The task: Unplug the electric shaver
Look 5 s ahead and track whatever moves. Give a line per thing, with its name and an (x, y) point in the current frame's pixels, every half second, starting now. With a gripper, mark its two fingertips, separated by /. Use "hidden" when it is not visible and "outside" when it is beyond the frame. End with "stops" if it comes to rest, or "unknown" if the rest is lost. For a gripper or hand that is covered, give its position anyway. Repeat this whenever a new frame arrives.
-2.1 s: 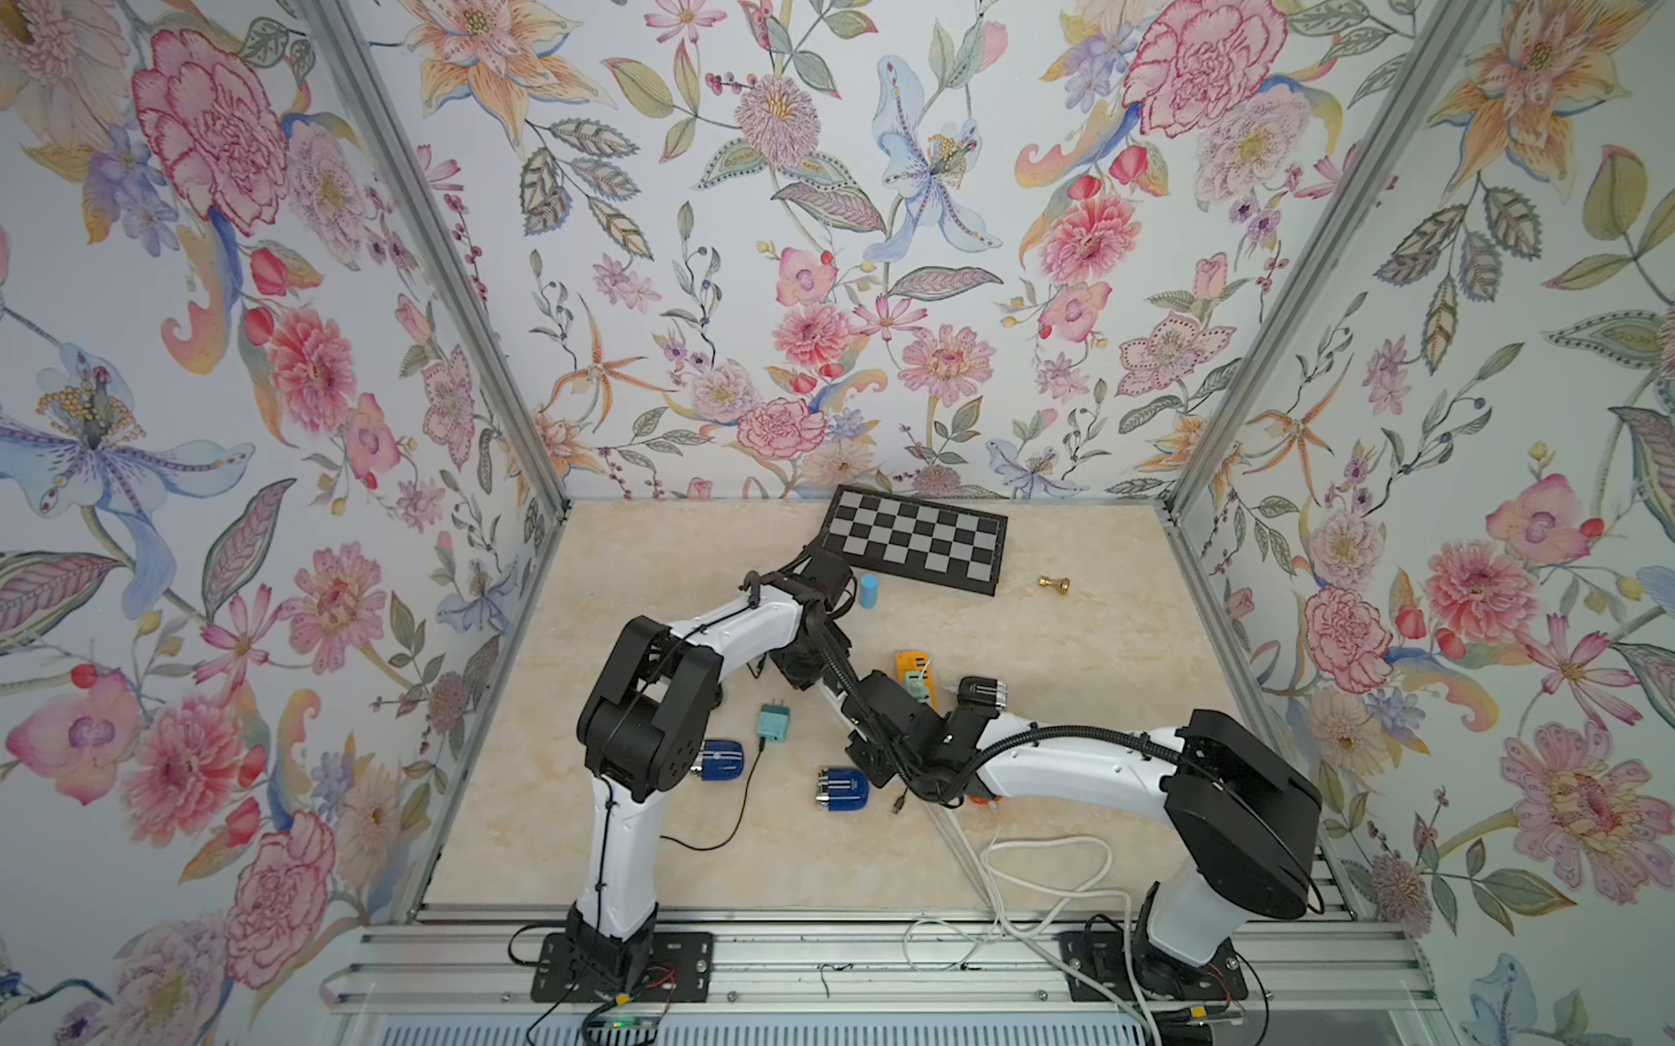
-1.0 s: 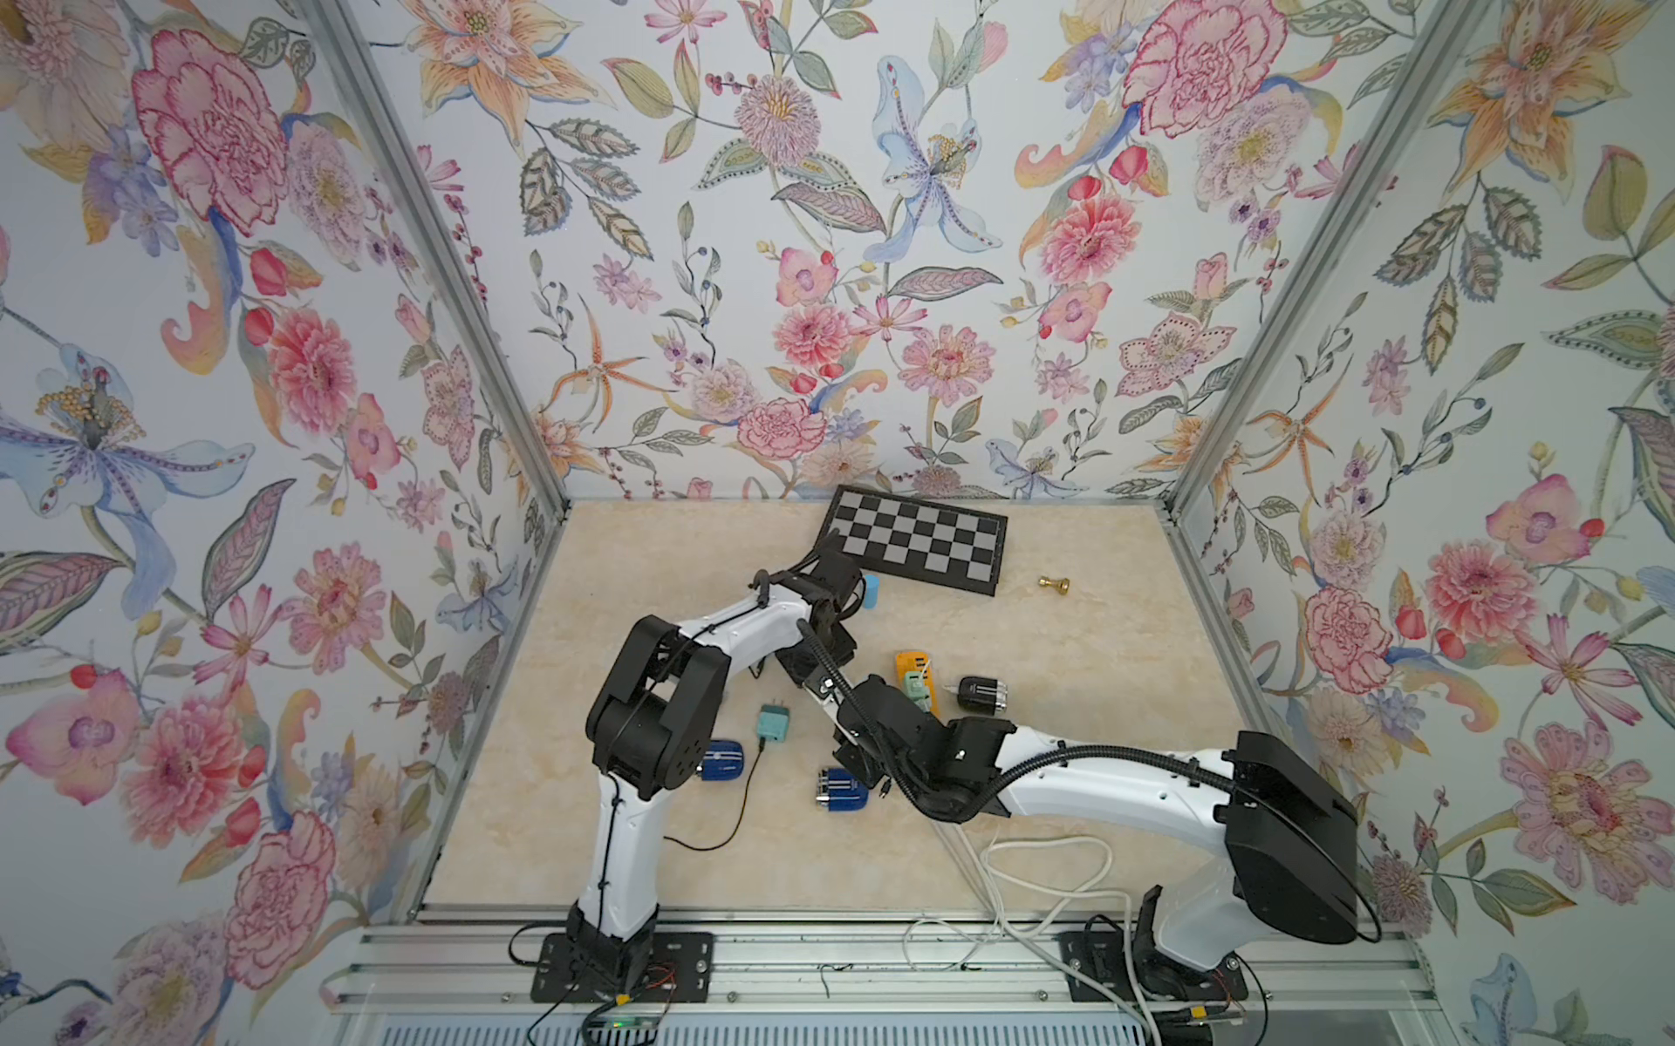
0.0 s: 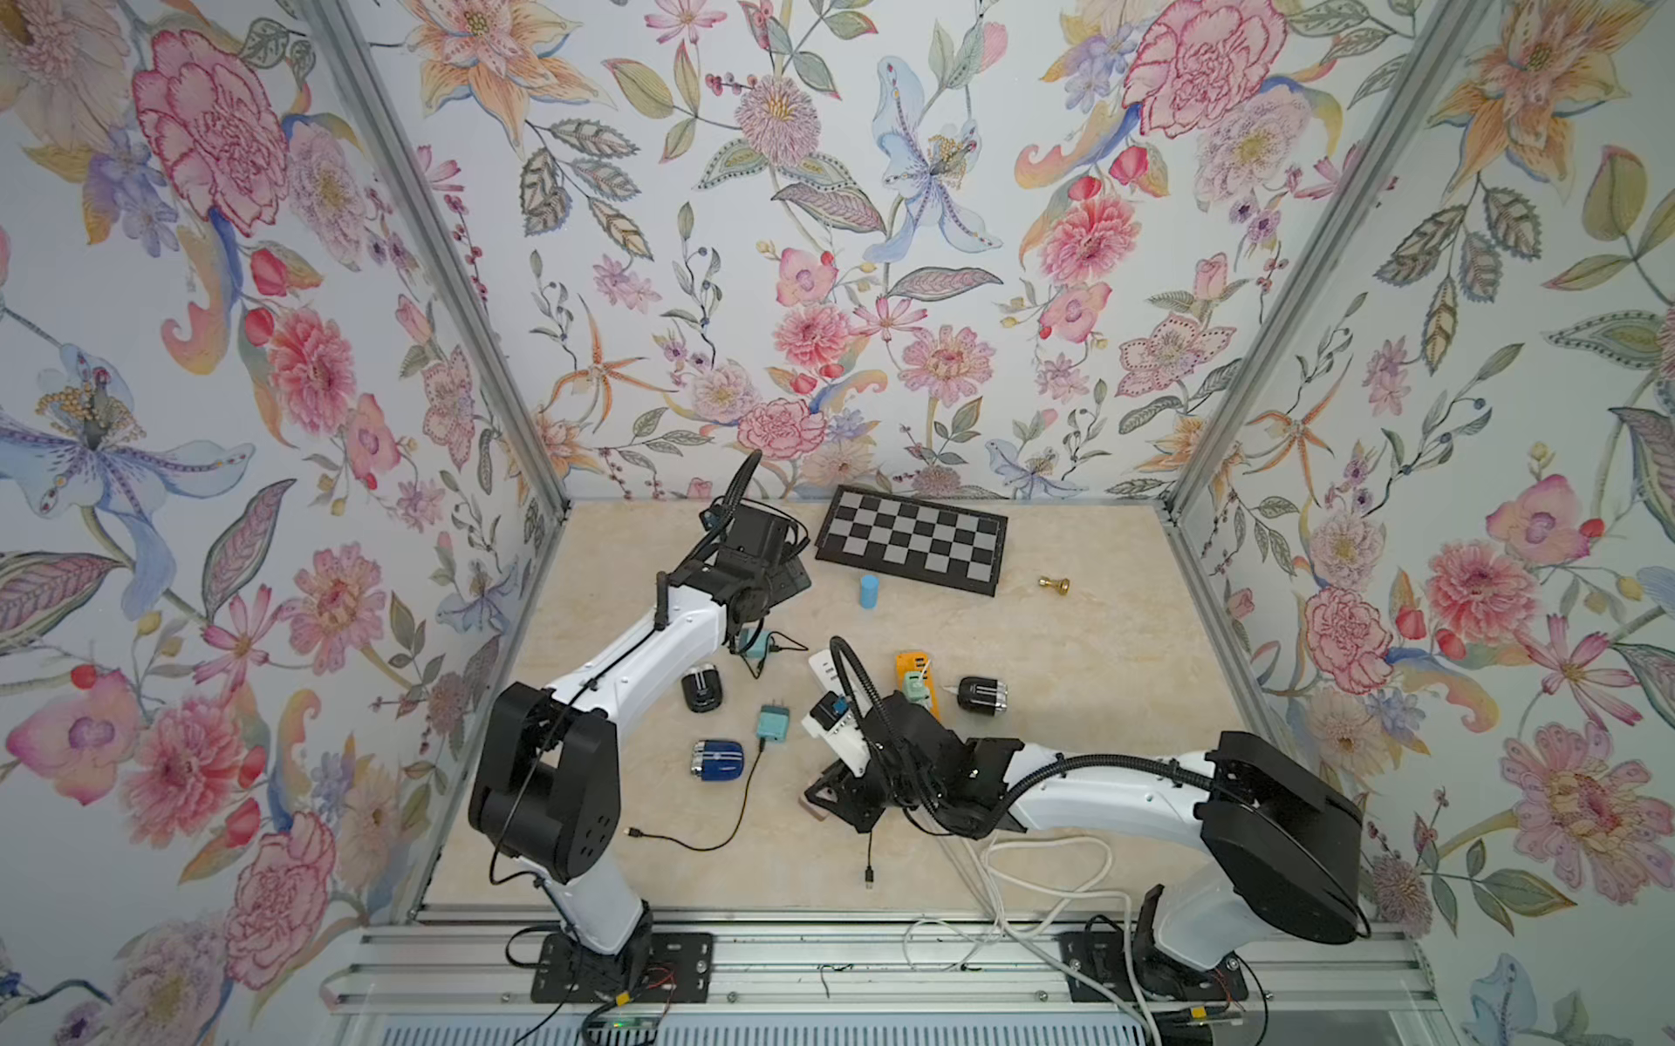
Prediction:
pink charger plug: (819, 803) (788, 758) (796, 756) (801, 754) stops
short black cable: (869, 847) (827, 813) (837, 808) (854, 796) (870, 784) stops
robot's left gripper: (733, 597)/(790, 568) (680, 582)/(742, 554) (685, 621)/(747, 599) (692, 652)/(752, 632) (696, 613)/(759, 599) (781, 573)/(843, 580) (875, 546)/(933, 557) (905, 545)/(954, 565) (904, 551)/(951, 574) (890, 560)/(936, 583) (884, 556)/(930, 579)
robot's right gripper: (808, 794)/(818, 782) (778, 750)/(789, 742) (781, 747)/(793, 740) (793, 750)/(814, 737) (778, 708)/(814, 679) (896, 628)/(940, 611) (986, 656)/(1029, 646) (981, 696)/(1024, 690) (977, 693)/(1016, 671) (978, 708)/(1000, 672) (979, 715)/(992, 680)

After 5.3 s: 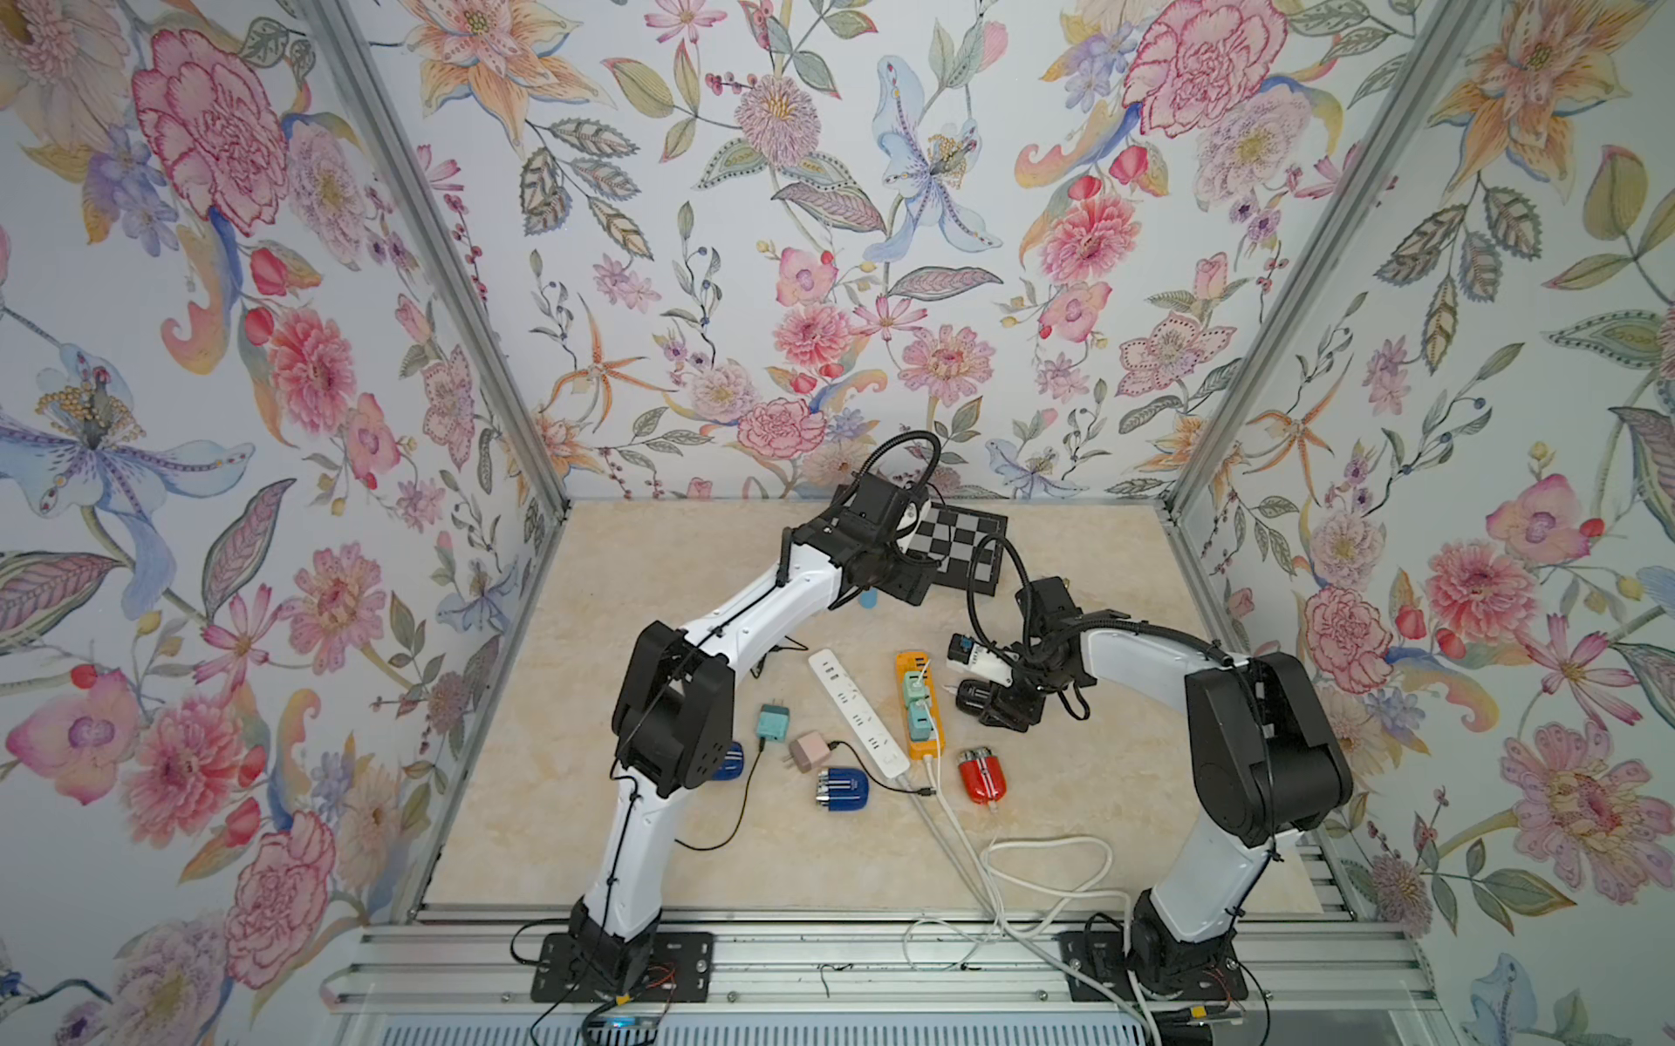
robot's left gripper: (882, 556)/(929, 578) (881, 556)/(928, 577) (881, 556)/(928, 576) (886, 565)/(934, 577) (913, 616)/(959, 627) (920, 660)/(965, 666) (946, 659)/(990, 664) (953, 668)/(991, 668) (963, 657)/(993, 651) stops

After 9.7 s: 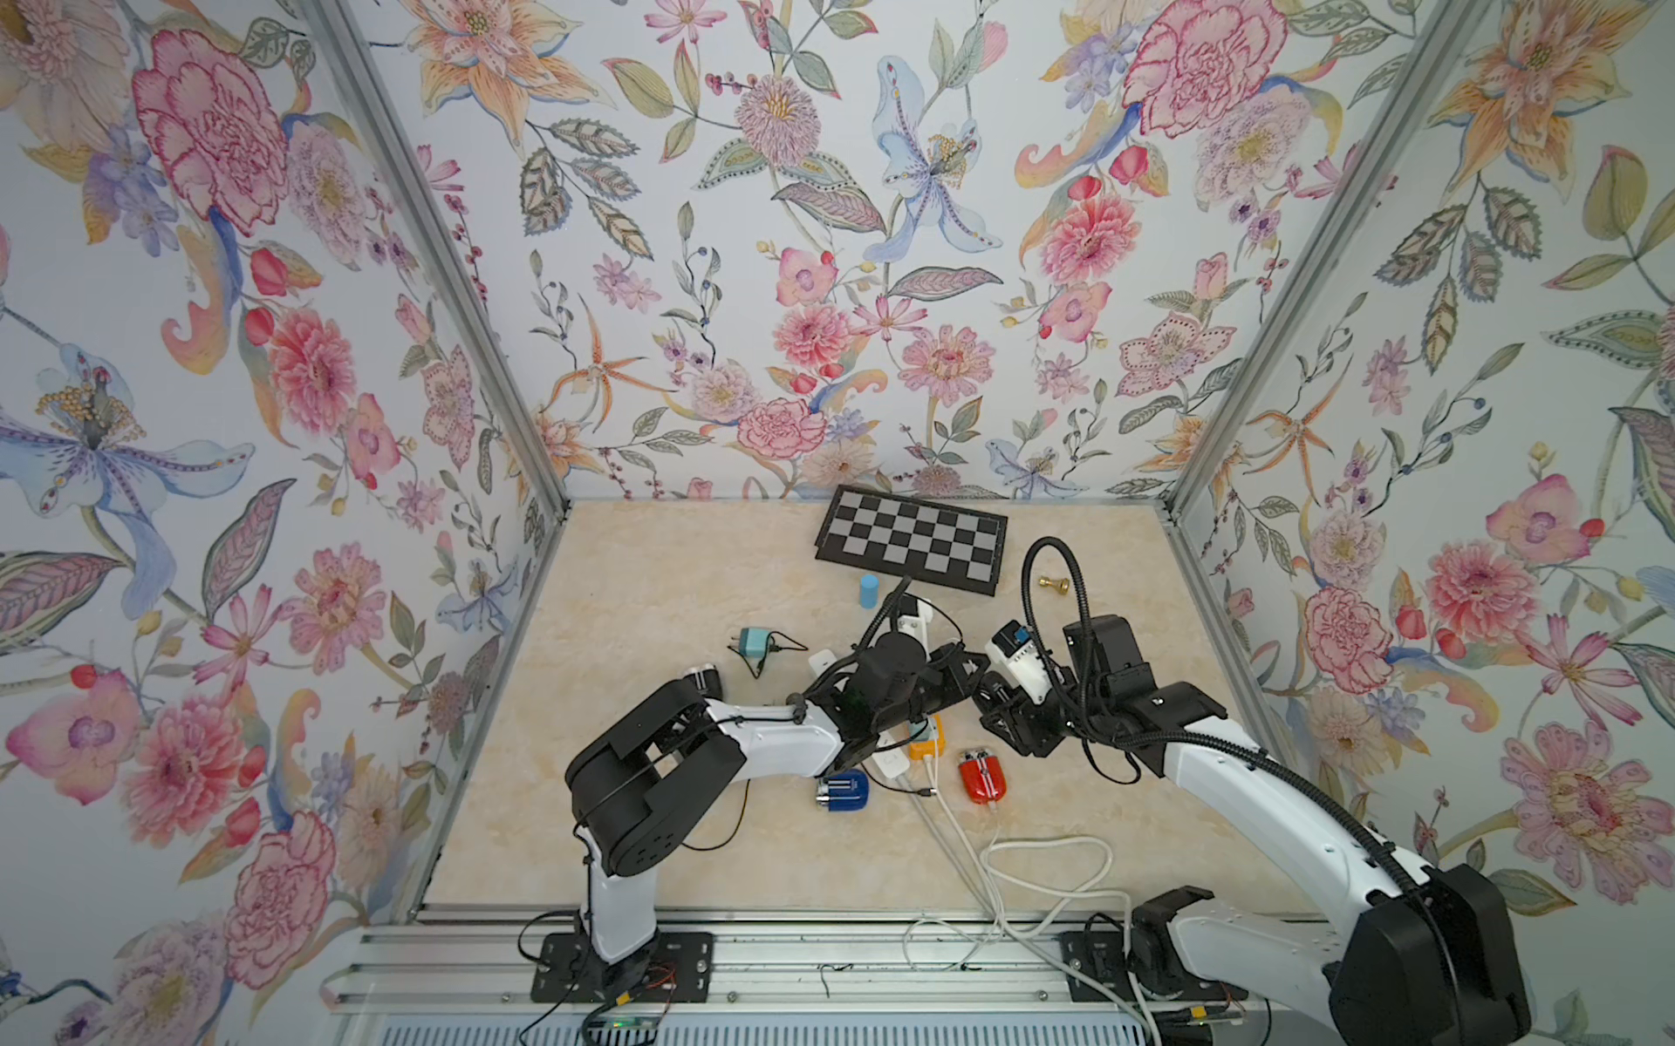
robot's left gripper: (987, 661)/(989, 660) (989, 660)/(992, 659) (991, 662)/(994, 661) (988, 663)/(990, 662) (986, 662)/(988, 661) (986, 669)/(988, 667) (959, 642)/(961, 640) (981, 641)/(983, 640) (991, 644)/(993, 642) (996, 647)/(998, 646) (1007, 643)/(1009, 641)
robot's right gripper: (981, 723)/(1006, 700) (991, 722)/(1014, 698) (998, 723)/(1024, 698) (989, 727)/(1016, 702) (996, 721)/(1019, 696) (991, 732)/(1019, 706) (1005, 725)/(1031, 700) (1012, 720)/(1037, 699) (1003, 707)/(1029, 687) (997, 707)/(1033, 681) (1024, 659)/(1070, 634)

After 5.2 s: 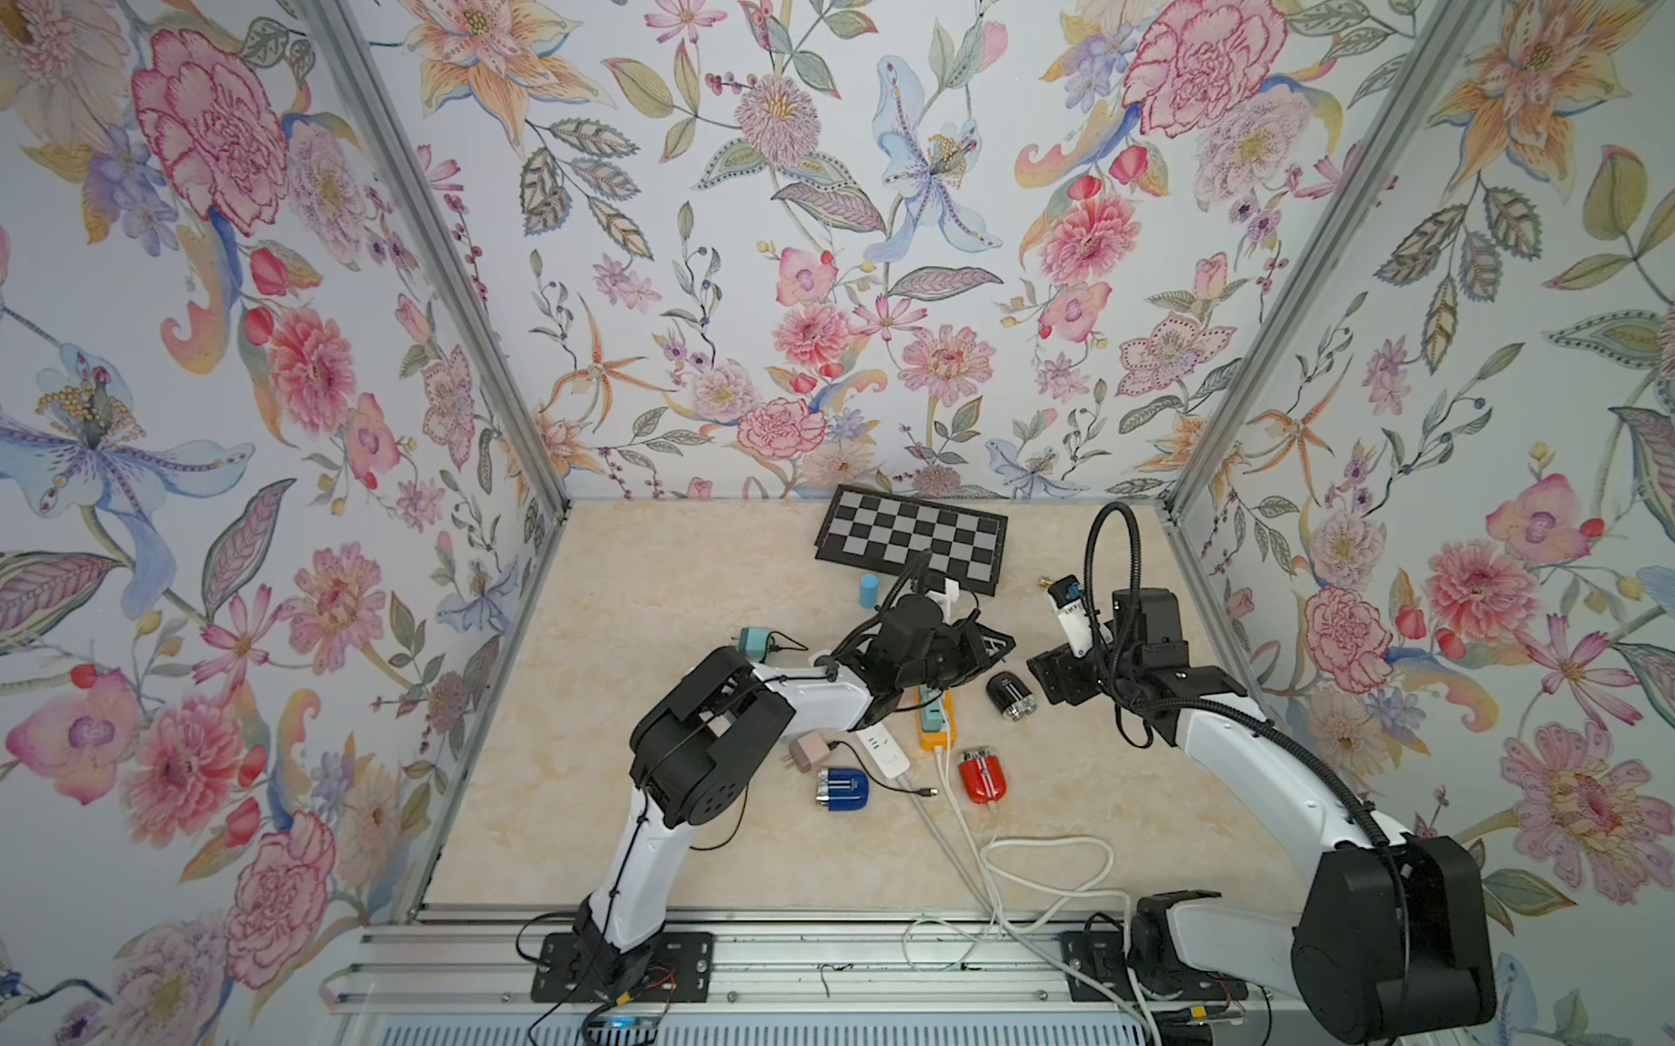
orange power strip: (932, 698) (932, 696) (932, 696) (932, 696) (932, 696) (932, 696) (931, 696) (920, 702) (902, 709) stops
robot's left gripper: (1004, 647)/(1013, 641) (989, 640)/(1032, 630) (962, 571)/(1012, 572) (837, 551)/(882, 545) (830, 583)/(867, 578) (837, 604)/(869, 595) (846, 617)/(878, 608) (841, 625)/(873, 614) (840, 640)/(871, 623) (862, 666)/(896, 646) (869, 681)/(903, 661)
robot's right gripper: (1030, 664)/(1076, 641) (1034, 663)/(1082, 646) (984, 642)/(1027, 628) (915, 680)/(959, 671) (910, 673)/(941, 670) (907, 681)/(925, 678) (917, 683)/(955, 678) (913, 684)/(929, 680) (893, 699)/(908, 693) stops

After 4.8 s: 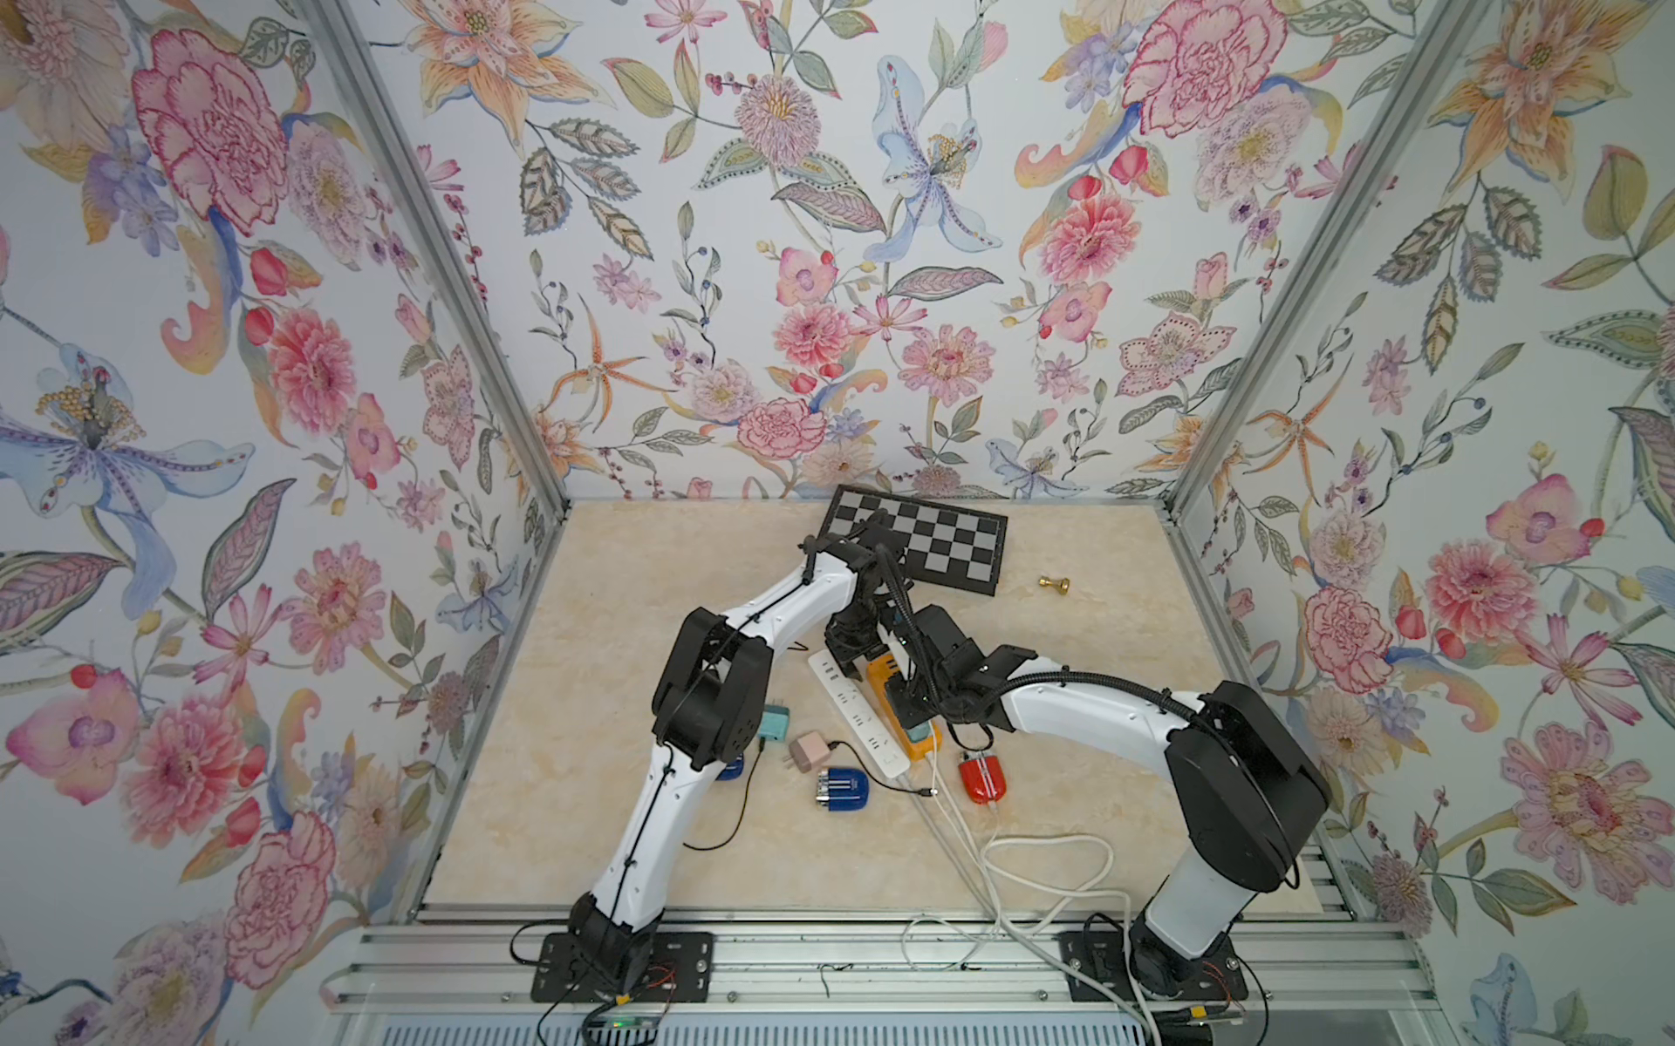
orange power strip: (898, 706) (898, 703) (898, 703) (898, 703) (902, 700) (911, 692) (915, 685) (912, 681) (904, 678) stops
robot's left gripper: (864, 677)/(899, 657) (873, 686)/(902, 669) (874, 686)/(900, 669) (874, 686)/(901, 670) (875, 685)/(901, 669) (885, 673)/(911, 657) (889, 660)/(915, 646) (887, 655)/(915, 641) (874, 646)/(905, 633) (859, 626)/(893, 616) (840, 544)/(879, 541)
robot's right gripper: (892, 695)/(906, 688) (889, 693)/(903, 685) (887, 694)/(901, 686) (885, 682)/(899, 673) (885, 680)/(899, 670) (997, 626)/(1013, 624) (1013, 635)/(1027, 636) (1003, 641)/(1032, 649) (1013, 630)/(1057, 640) (995, 650)/(1047, 649) (964, 760)/(1016, 757)

